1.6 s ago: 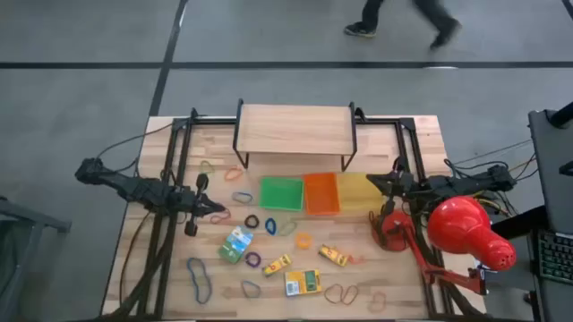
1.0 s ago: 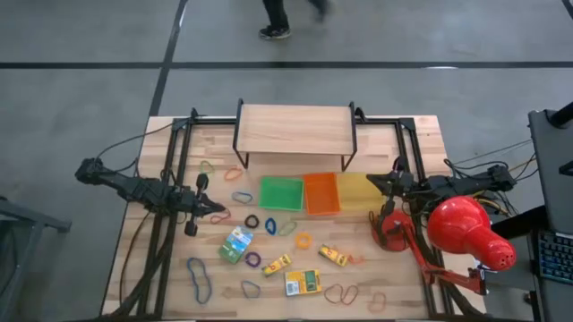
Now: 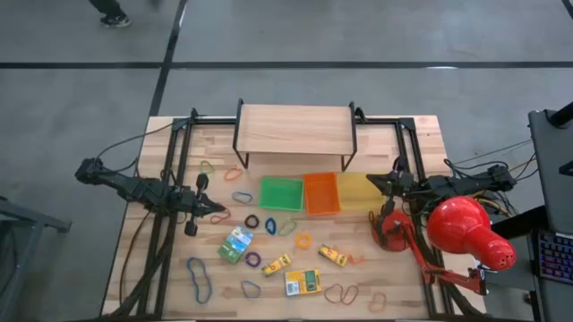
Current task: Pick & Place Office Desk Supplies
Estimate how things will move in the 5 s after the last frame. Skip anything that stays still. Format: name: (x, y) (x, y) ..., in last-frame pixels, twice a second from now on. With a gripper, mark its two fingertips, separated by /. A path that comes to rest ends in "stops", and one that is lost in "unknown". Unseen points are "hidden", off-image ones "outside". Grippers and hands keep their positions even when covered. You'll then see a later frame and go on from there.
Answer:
robot's right gripper: (366, 176)/(366, 176) (366, 176)/(366, 176) (366, 176)/(366, 176) (366, 176)/(366, 176) (377, 165)/(377, 165) (389, 156)/(389, 156) (387, 153)/(387, 153) (360, 164)/(360, 164) (349, 164)/(349, 164) (346, 161)/(346, 161) (346, 179)/(346, 179)

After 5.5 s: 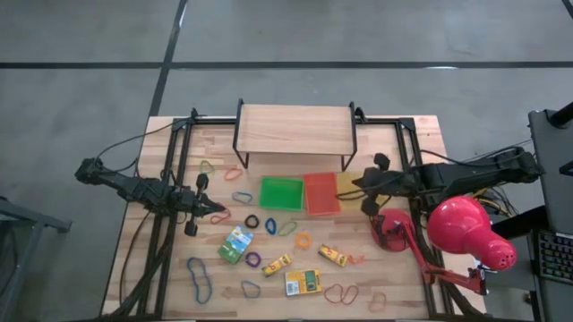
robot's right gripper: (353, 183)/(353, 183) (358, 188)/(358, 188) (355, 201)/(355, 201) (353, 221)/(353, 221) (363, 255)/(363, 255) (364, 258)/(364, 258) (366, 258)/(366, 258) (365, 257)/(364, 254) (365, 261)/(363, 249) (361, 264)/(359, 254) (362, 263)/(360, 256)

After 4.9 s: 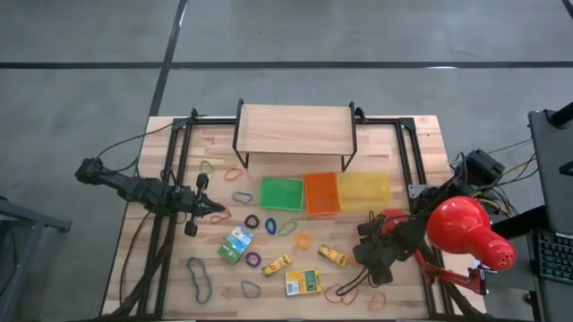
robot's right gripper: (362, 263)/(359, 255) (361, 261)/(360, 258) (361, 260)/(361, 259) (361, 261)/(361, 260) (363, 254)/(362, 253) (366, 225)/(366, 224) (365, 203)/(365, 202) (365, 190)/(366, 189) (362, 193)/(364, 192) (361, 194)/(366, 191) (353, 209)/(356, 204)

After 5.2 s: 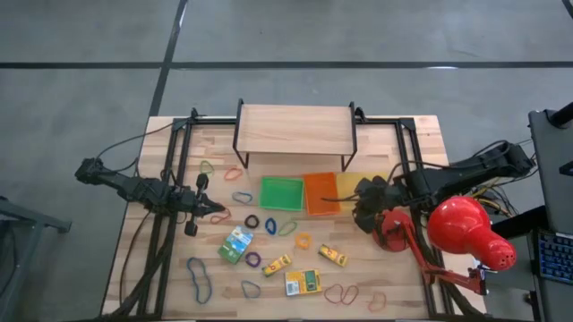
large red rubber band: (341, 294) (341, 294) (341, 294) (341, 294) (341, 294) (341, 294) (341, 294) (341, 294) (341, 294) (340, 294) (345, 279)
robot's right gripper: (353, 212)/(355, 207) (353, 240)/(354, 235) (356, 265)/(355, 258) (355, 278)/(354, 272) (355, 289)/(354, 283) (356, 296)/(354, 290) (352, 290)/(350, 283) (354, 293)/(352, 286) (351, 288)/(350, 284) (350, 285)/(350, 285) (363, 269)/(363, 269)

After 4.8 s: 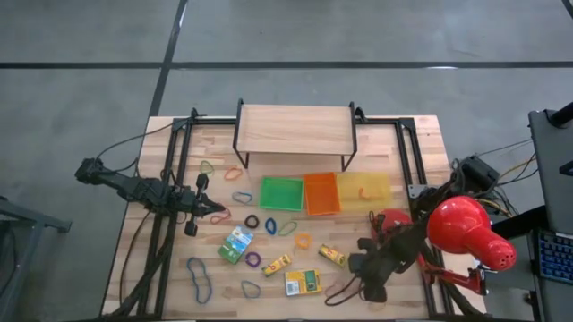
large red rubber band: (340, 290) (353, 264) hidden hidden hidden (371, 191) (367, 194) stops
robot's right gripper: (358, 276)/(358, 276) (363, 248)/(363, 248) (370, 207)/(370, 207) (370, 182)/(370, 182) (370, 182)/(370, 182) (373, 190)/(373, 190) (370, 194)/(370, 194) (369, 194)/(371, 193) (365, 194)/(372, 191) (359, 212)/(358, 204) (357, 221)/(356, 217)

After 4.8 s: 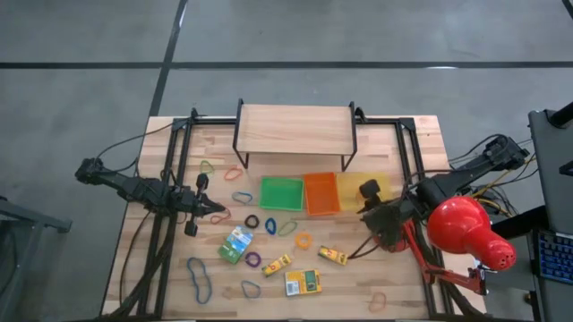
robot's right gripper: (360, 219)/(358, 214) (356, 239)/(354, 236) (367, 264)/(367, 263) (368, 282)/(368, 282) (367, 286)/(367, 286) (375, 295)/(373, 286) (376, 305)/(374, 295) (377, 298)/(375, 290) (373, 301)/(371, 293) (381, 301)/(379, 293) (377, 296)/(376, 289)

